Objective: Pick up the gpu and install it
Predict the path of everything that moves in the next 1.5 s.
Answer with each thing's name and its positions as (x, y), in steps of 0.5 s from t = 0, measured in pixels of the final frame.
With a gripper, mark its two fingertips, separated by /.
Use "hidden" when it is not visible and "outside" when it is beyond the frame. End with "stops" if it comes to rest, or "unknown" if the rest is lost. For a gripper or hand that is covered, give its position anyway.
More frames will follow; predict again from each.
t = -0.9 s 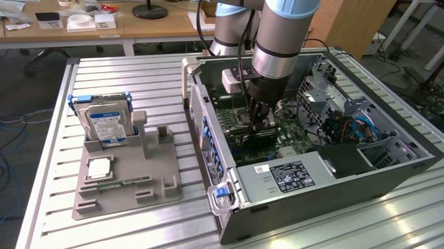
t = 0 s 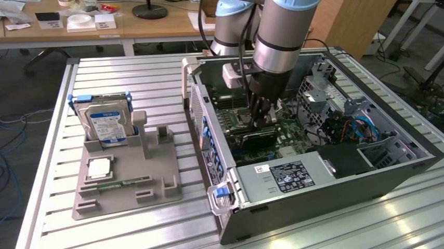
gripper: (253, 128)/(253, 129) (255, 124)/(255, 124) (256, 120)/(256, 120) (257, 116)/(257, 116)

